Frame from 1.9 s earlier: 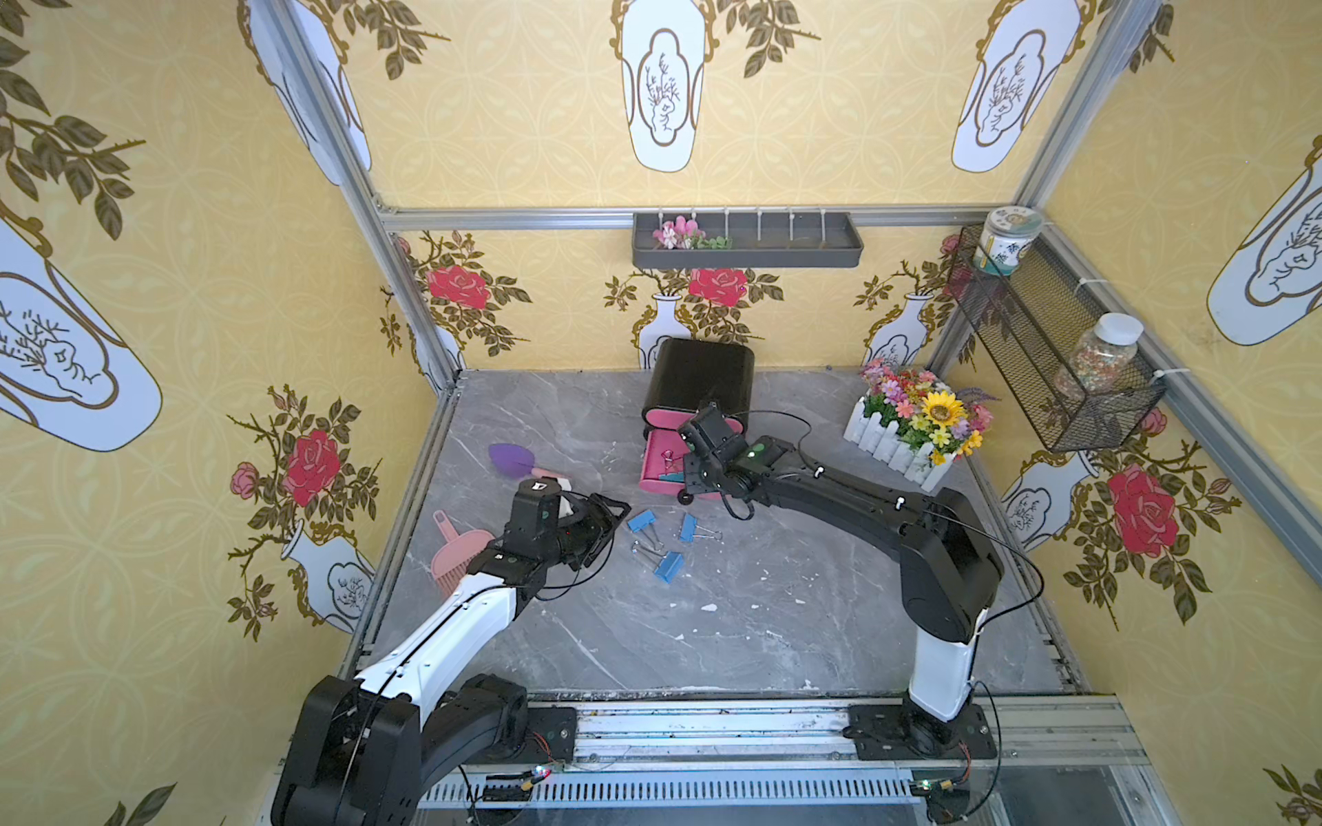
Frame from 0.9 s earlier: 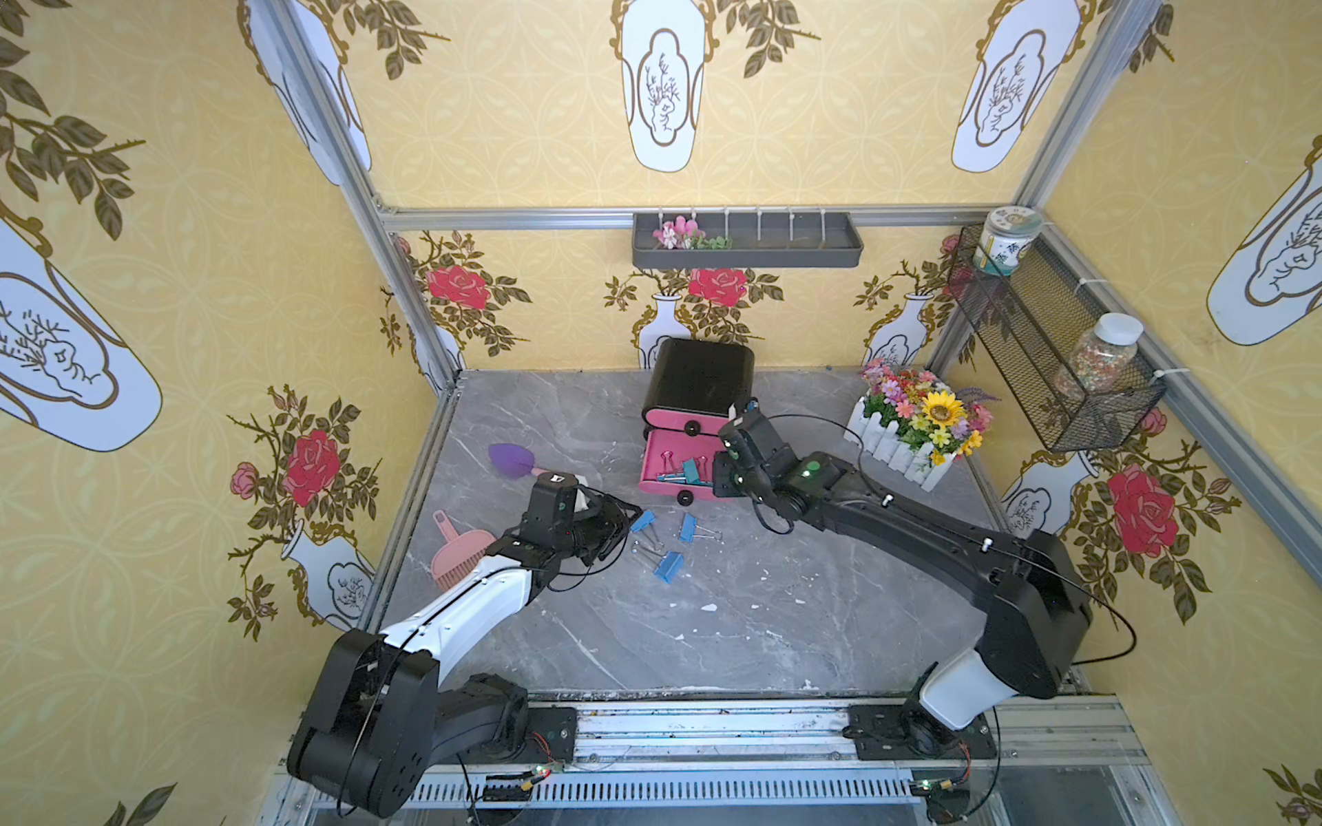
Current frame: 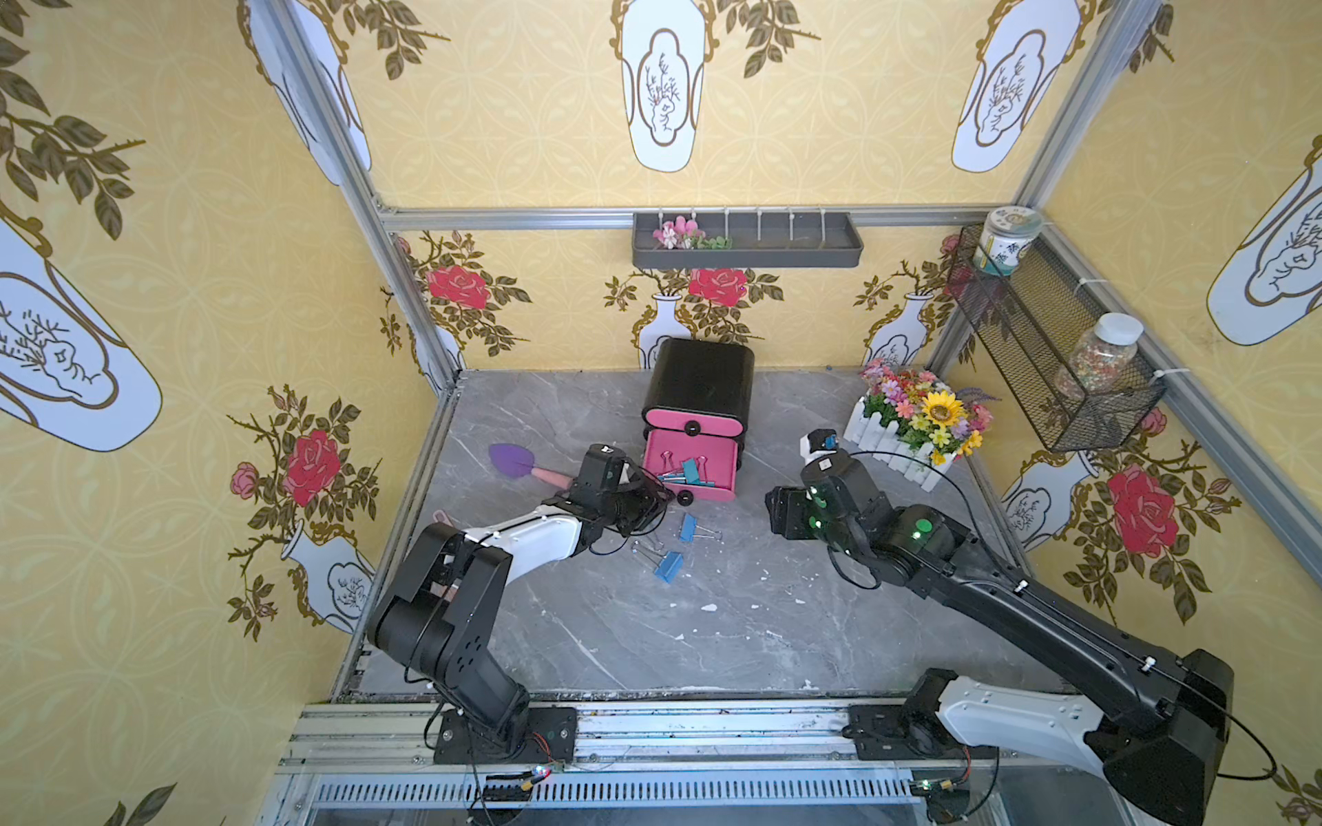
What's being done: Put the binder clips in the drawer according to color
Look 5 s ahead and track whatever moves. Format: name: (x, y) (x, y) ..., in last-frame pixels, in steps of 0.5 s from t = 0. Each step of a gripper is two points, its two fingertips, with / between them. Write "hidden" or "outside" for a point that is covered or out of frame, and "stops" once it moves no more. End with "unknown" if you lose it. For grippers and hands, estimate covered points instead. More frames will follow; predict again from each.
pink middle drawer: (690, 463) (692, 463) (694, 454) (697, 444) (698, 435) (698, 434) (698, 434) (698, 434) (698, 430) (700, 421) (700, 417)
robot's left gripper: (665, 506)/(674, 495) (673, 504)/(680, 497) (677, 490)/(684, 483) (685, 466)/(693, 458) (687, 450)/(694, 444) (688, 443)/(694, 439) (663, 460)/(672, 453) (644, 507)/(654, 499) (640, 517)/(650, 509) stops
robot's right gripper: (767, 498)/(805, 498) (773, 498)/(811, 498) (776, 505)/(815, 505) (778, 506)/(816, 507) (781, 507)/(820, 507) (783, 515)/(822, 515) (774, 498)/(793, 503) (732, 467)/(744, 473) (722, 458)/(733, 466) (719, 445)/(732, 458) (712, 442)/(728, 459)

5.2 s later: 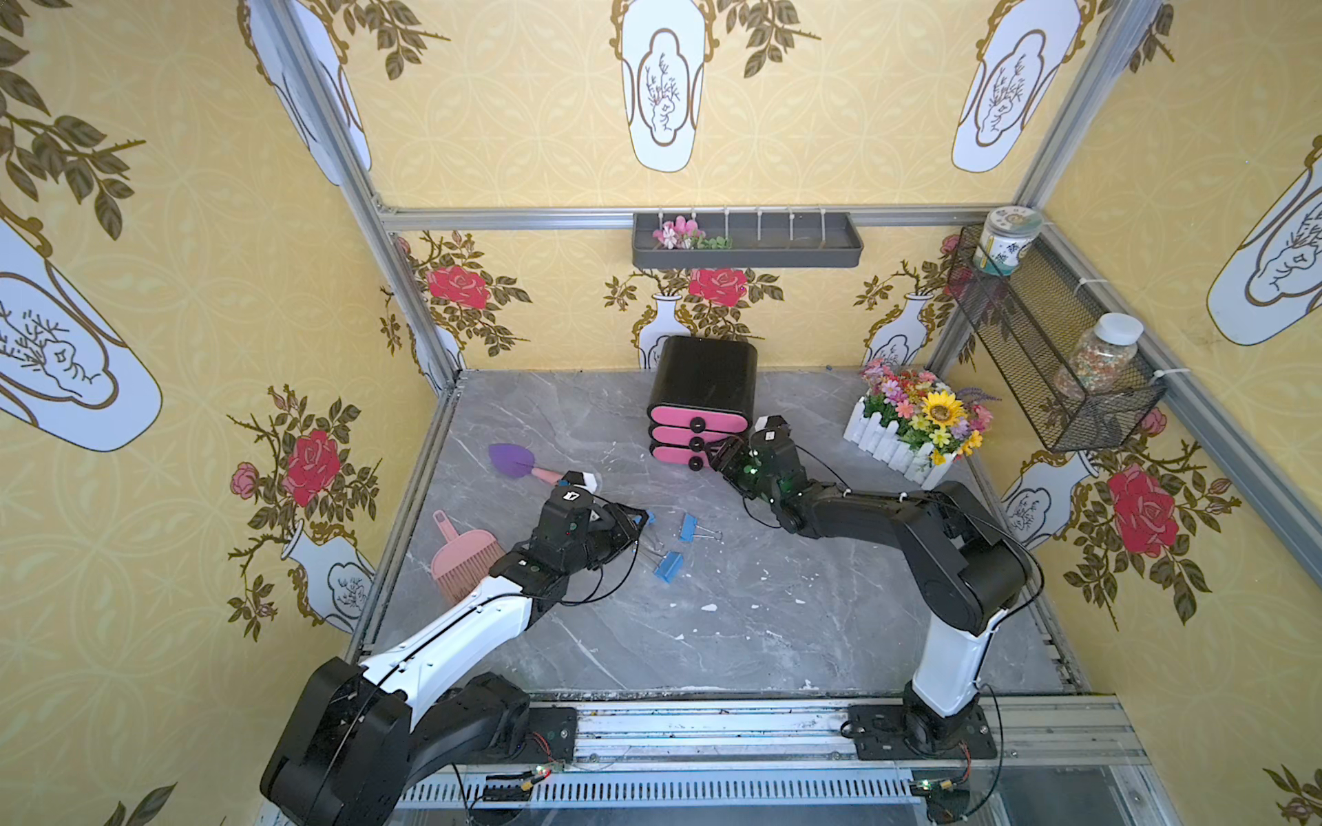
robot's left gripper: (636, 524)/(647, 515) (646, 522)/(663, 506) (680, 477)/(703, 469) (676, 483)/(699, 481) (683, 472)/(705, 470) (689, 471)/(707, 469) (691, 468)/(709, 465) (693, 469)/(705, 467) (697, 477)/(702, 476) (667, 497)/(687, 493) (636, 507)/(660, 499)
robot's right gripper: (706, 445)/(724, 462) (735, 462)/(765, 475) (805, 483)/(843, 496) (816, 494)/(857, 507) (822, 503)/(863, 516) (820, 509)/(862, 521) (818, 512)/(860, 524) (816, 516)/(857, 529) (811, 519)/(852, 532) (749, 514)/(777, 527) (716, 481)/(731, 500)

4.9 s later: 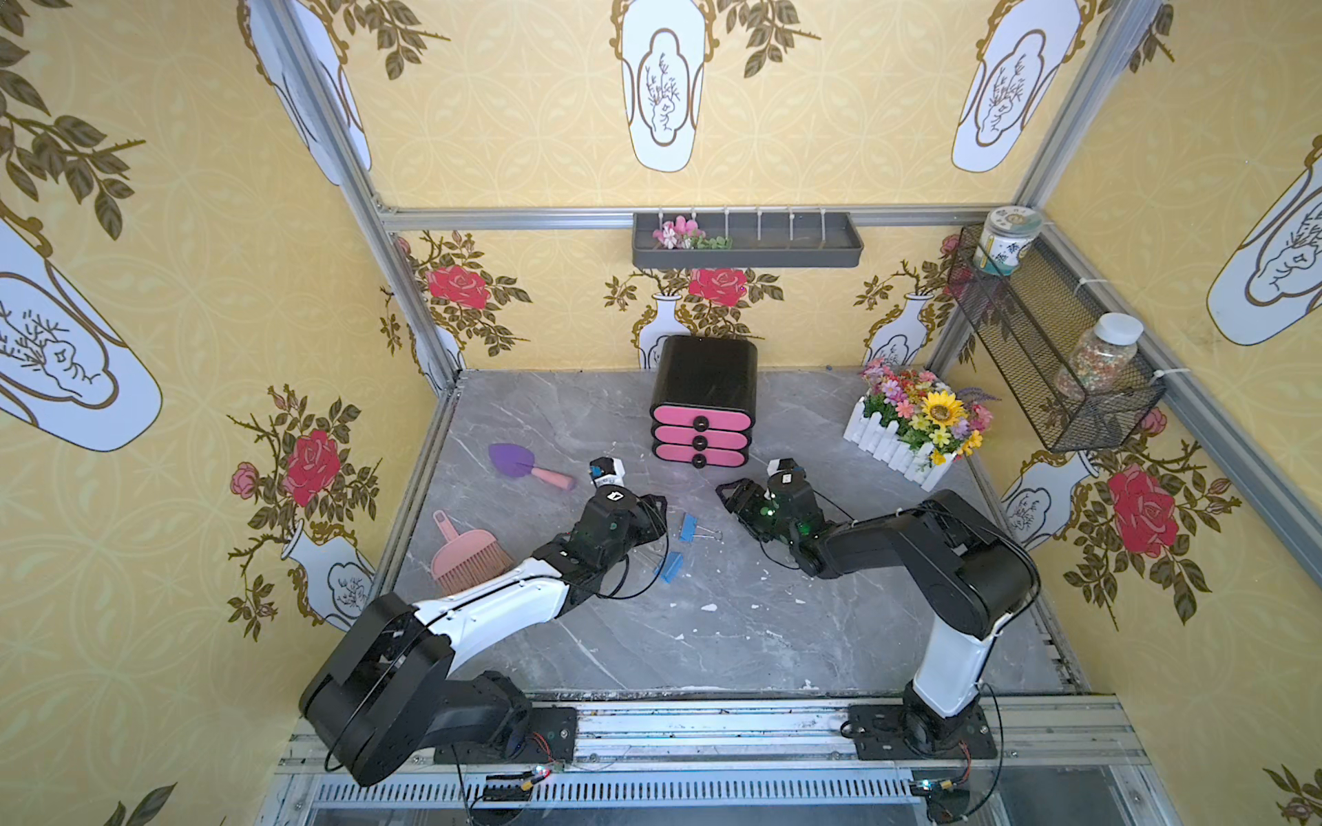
pink bottom drawer: (700, 442) (700, 442) (700, 442) (700, 442) (700, 443) (700, 444) (699, 455) (697, 466) stops
robot's left gripper: (641, 508)/(665, 500) (626, 517)/(649, 508) (624, 520)/(647, 511) (625, 524)/(648, 515) (624, 528)/(647, 519) stops
robot's right gripper: (719, 487)/(736, 506) (705, 462)/(716, 481) (699, 460)/(706, 478) (700, 456)/(704, 471) (696, 451)/(699, 464) (697, 454)/(699, 465) (695, 474)/(698, 484) (692, 489)/(695, 499) (690, 499)/(693, 509) (695, 500)/(701, 519) (689, 500)/(706, 516)

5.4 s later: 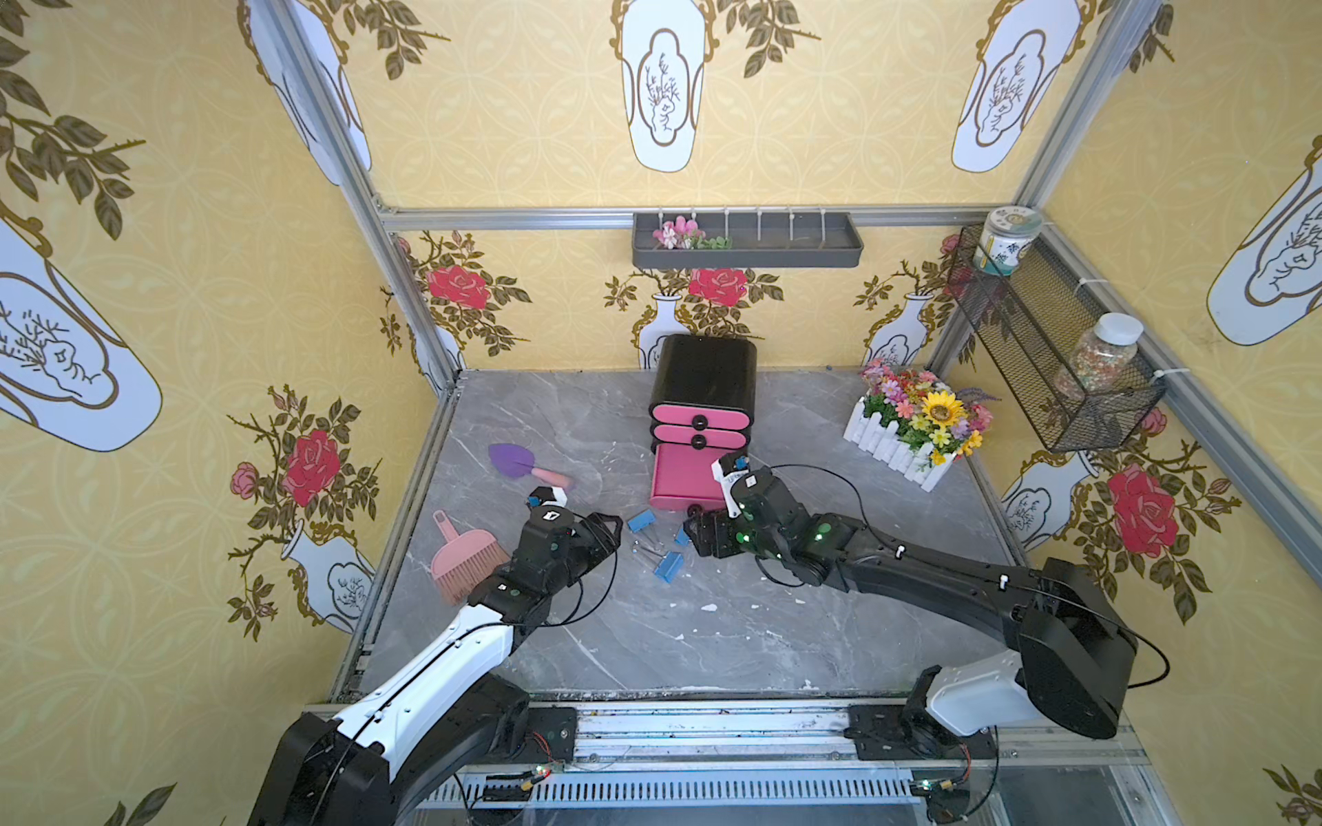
blue binder clip: (642, 522) (642, 522) (639, 526) (638, 525) (612, 482) (602, 468) stops
blue binder clip: (667, 564) (667, 564) hidden hidden hidden (640, 545) hidden hidden hidden hidden hidden
robot's left gripper: (600, 537)/(620, 520) (593, 558)/(609, 537) (590, 561)/(606, 539) (589, 571)/(605, 548) (590, 570)/(605, 547) (585, 563)/(602, 540) (623, 541)/(652, 531) (630, 530)/(666, 532) (633, 539)/(668, 545) (640, 550)/(674, 556) (641, 550)/(677, 556)
robot's right gripper: (684, 526)/(721, 518) (671, 586)/(706, 561) (660, 586)/(689, 561) (658, 585)/(685, 560) (658, 588)/(674, 572) (646, 571)/(672, 549) (709, 520)/(749, 509) (728, 513)/(770, 504) (719, 509)/(760, 500) stops

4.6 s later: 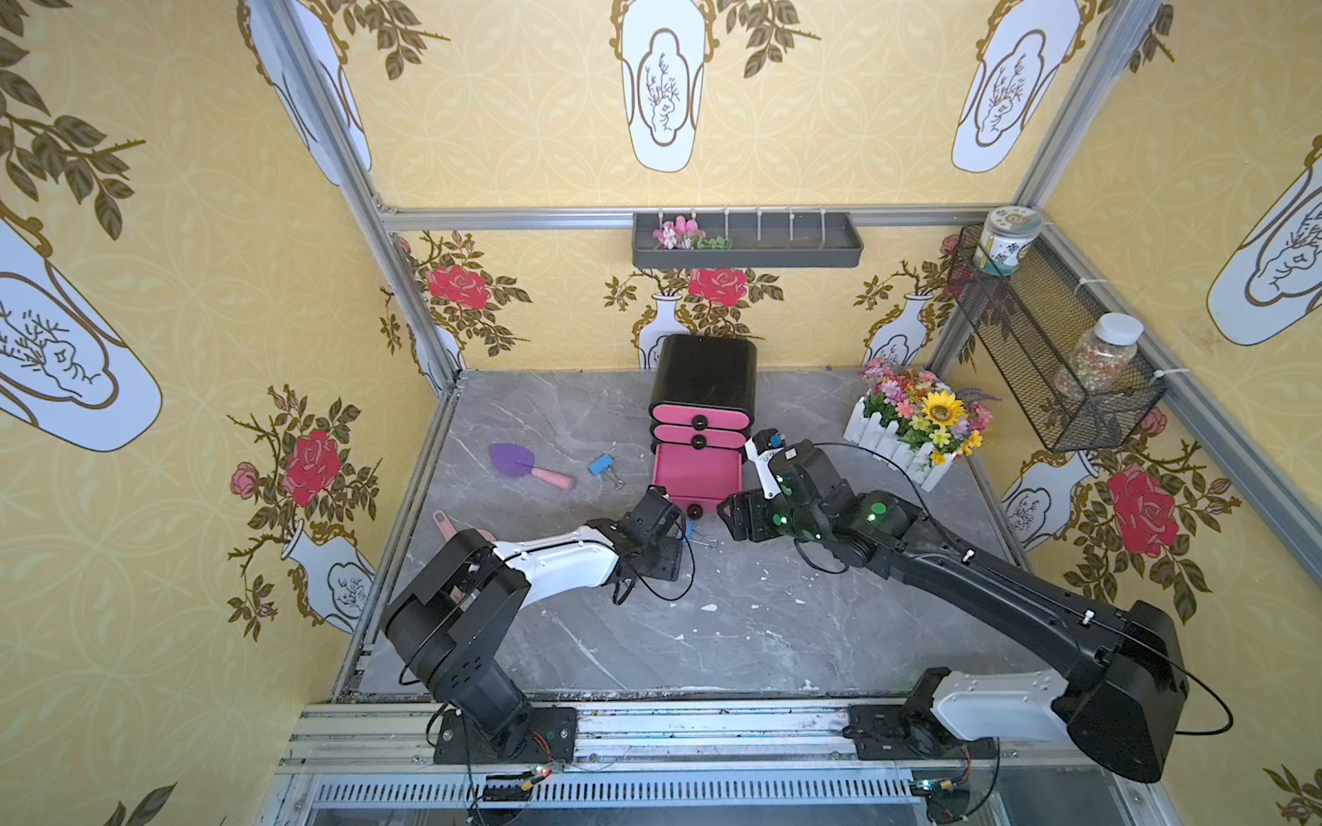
blue binder clip: hidden hidden hidden (654, 560) (653, 562) (653, 564) hidden hidden hidden hidden (682, 475)
robot's left gripper: (641, 553)/(676, 559) (640, 547)/(677, 553) (636, 536)/(674, 542) (644, 537)/(680, 544) (642, 552)/(681, 560) (647, 558)/(670, 562) (650, 518)/(677, 518) (667, 487)/(688, 476) (666, 474)/(682, 457) stops
robot's right gripper: (719, 509)/(758, 500) (714, 510)/(754, 501) (711, 509)/(751, 500) (718, 510)/(758, 502) (718, 512)/(758, 503) (719, 514)/(759, 504) (728, 520)/(768, 511) (751, 520)/(792, 515) (757, 528)/(798, 524) (754, 537)/(794, 533) (725, 561)/(767, 549)

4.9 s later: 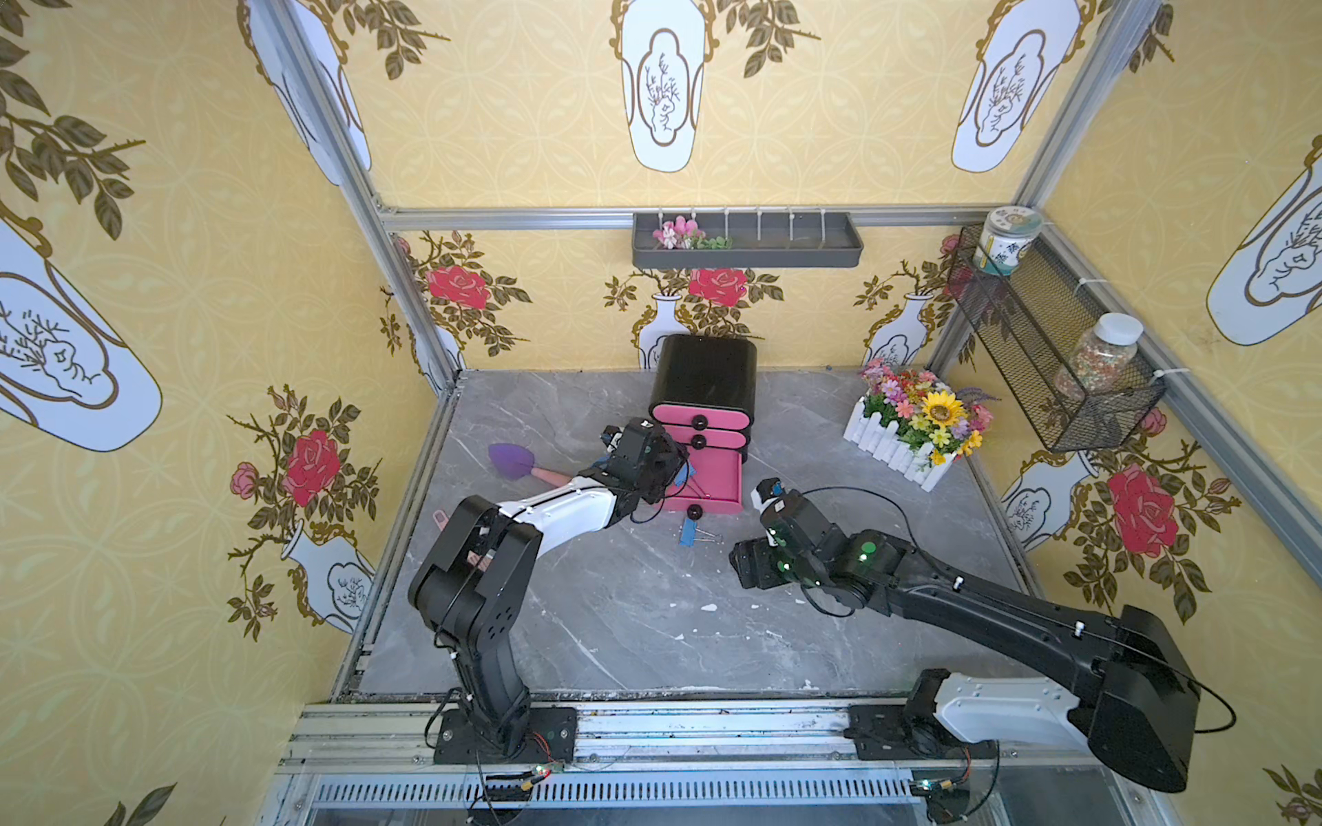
robot's left gripper: (666, 474)/(684, 447) (636, 504)/(657, 479) (610, 538)/(636, 514) stops
robot's right gripper: (730, 559)/(772, 548) (691, 551)/(734, 536) (671, 545)/(712, 532) (667, 548)/(707, 533) (656, 572)/(694, 555) (659, 543)/(699, 533) (664, 536)/(705, 530) (644, 562)/(684, 551) (660, 548)/(703, 538) (644, 549)/(689, 541) (644, 541)/(690, 535)

